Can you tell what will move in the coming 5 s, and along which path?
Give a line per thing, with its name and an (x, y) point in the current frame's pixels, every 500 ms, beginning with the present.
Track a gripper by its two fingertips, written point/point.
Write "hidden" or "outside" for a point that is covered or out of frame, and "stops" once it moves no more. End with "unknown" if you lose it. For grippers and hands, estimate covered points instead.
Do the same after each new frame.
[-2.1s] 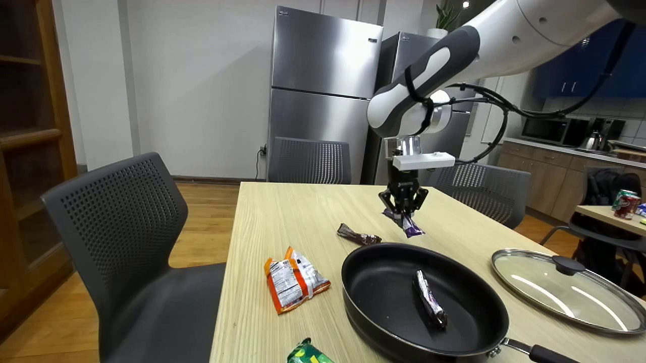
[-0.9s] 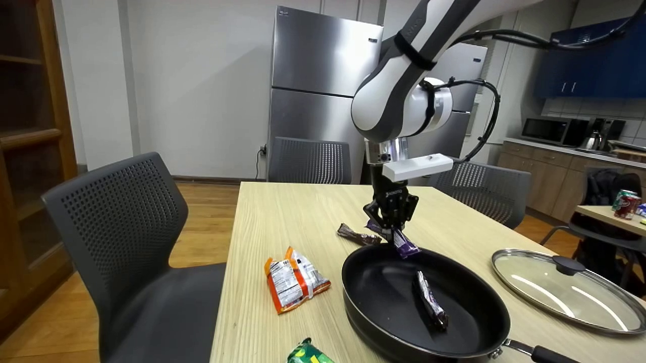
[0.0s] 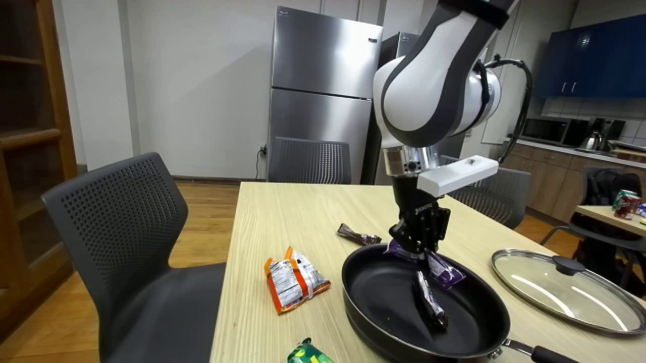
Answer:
purple snack bar: (426, 264) (417, 268) (410, 277) (406, 287) (403, 292) stops
gripper: (430, 265)/(425, 269) (422, 270)/(417, 273) (414, 278)/(409, 281) (410, 280)/(404, 284) (415, 265)/(393, 282) (415, 241)/(388, 261) (409, 222)/(382, 240) (403, 210)/(377, 228) (403, 210)/(378, 227) (402, 213)/(380, 231) (398, 216)/(378, 235)

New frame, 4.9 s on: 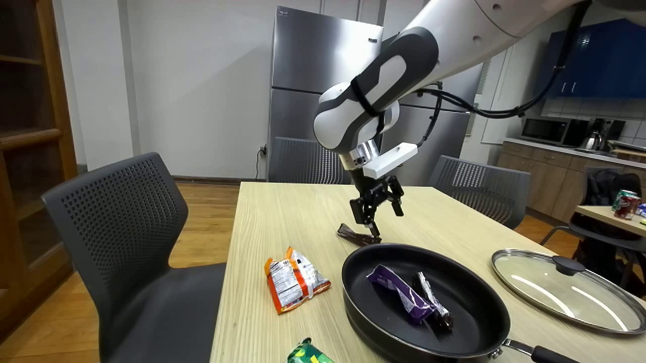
brown snack bar: (358, 236) (358, 236) (358, 236) (358, 236) (358, 236) (358, 236) (358, 236) (357, 236) (355, 236) (351, 235) (344, 228)
gripper: (398, 216)/(378, 234) (396, 219)/(376, 238) (396, 217)/(376, 236) (393, 220)/(373, 239) (389, 223)/(370, 241) (384, 228)/(365, 246) (383, 234)/(365, 249) (377, 242)/(368, 250) (372, 246)/(367, 249) (368, 244)/(364, 247) (360, 237)/(356, 240)

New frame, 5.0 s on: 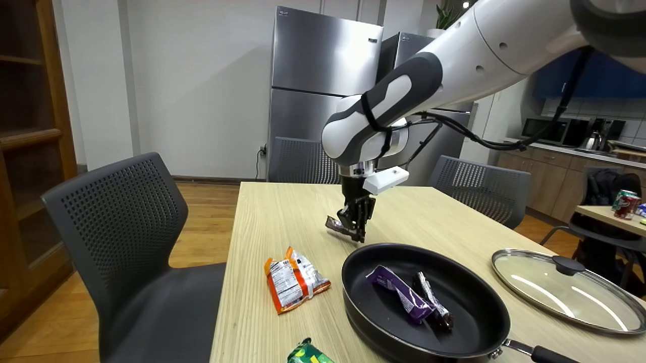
brown snack bar: (344, 228) (337, 220) (339, 223) (345, 225) (358, 226) (377, 233) (393, 251) (394, 269) (391, 290) (389, 305) (389, 305)
gripper: (360, 237)/(356, 240) (353, 228)/(348, 232) (355, 231)/(350, 235) (361, 231)/(356, 235) (372, 231)/(366, 236) (398, 237)/(392, 243) (419, 256)/(413, 263) (415, 272)/(409, 280) (410, 296)/(405, 304) (412, 295)/(399, 314) (407, 274)/(384, 306)

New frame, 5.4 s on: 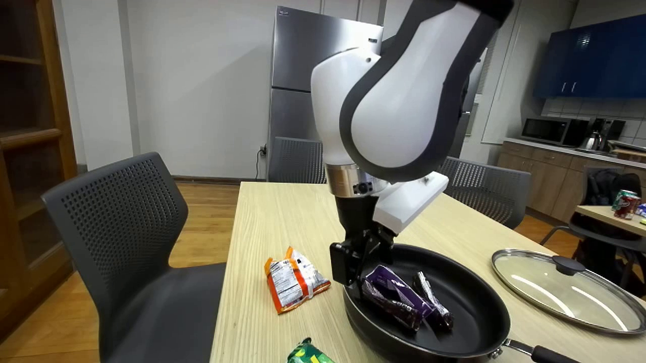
green granola bar: (318, 361) (318, 361) (318, 361) (318, 361) (318, 361) (318, 361) (319, 361) (322, 361) (326, 362) (330, 361) (329, 353)
gripper: (384, 263)/(359, 295) (353, 253)/(324, 286) (320, 261)/(285, 297) (314, 293)/(272, 331) (329, 312)/(289, 357) (341, 318)/outside (332, 331)/outside (331, 337)/outside (331, 353)/outside (332, 348)/outside (326, 333)/(318, 350)

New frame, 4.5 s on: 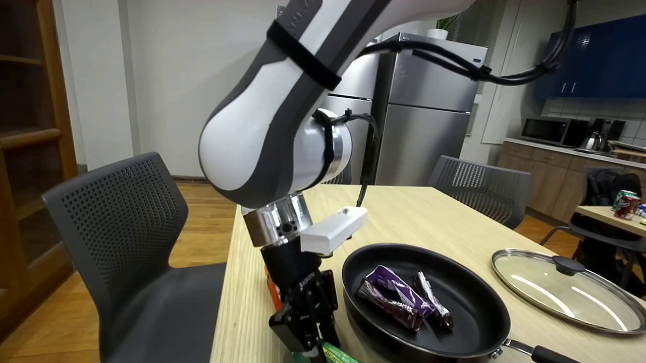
green granola bar: (330, 361) (329, 352) (322, 342) (324, 326) (325, 310) (328, 294) (360, 275) (398, 268) (417, 269) (434, 270) (436, 274)
gripper: (332, 347)/outside (325, 332)/(317, 349) (315, 322)/(307, 338) (313, 297)/(305, 312) (312, 285)/(305, 299) (320, 275)/(314, 289) (352, 259)/(346, 271) (390, 252)/(385, 261) (419, 251)/(414, 260) (427, 256)/(422, 264) (429, 261)/(424, 269)

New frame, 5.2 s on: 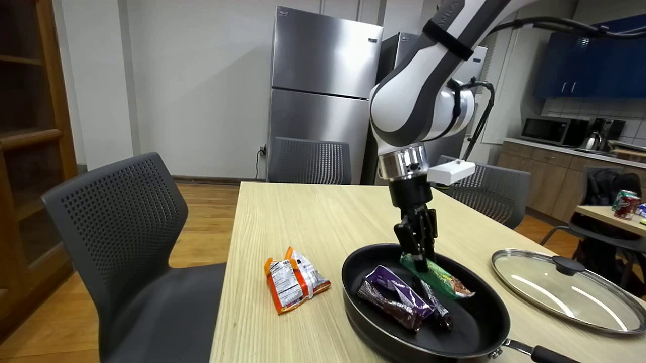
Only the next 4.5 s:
green granola bar: (437, 276) (438, 279) (440, 291) stops
gripper: (429, 263)/(423, 271) (431, 266)/(424, 273) (434, 257)/(419, 273) (434, 253)/(418, 270) (446, 245)/(428, 261) (471, 242)/(449, 257) (500, 245)/(471, 256) (525, 246)/(488, 251) (531, 248)/(492, 253) (531, 249)/(492, 253)

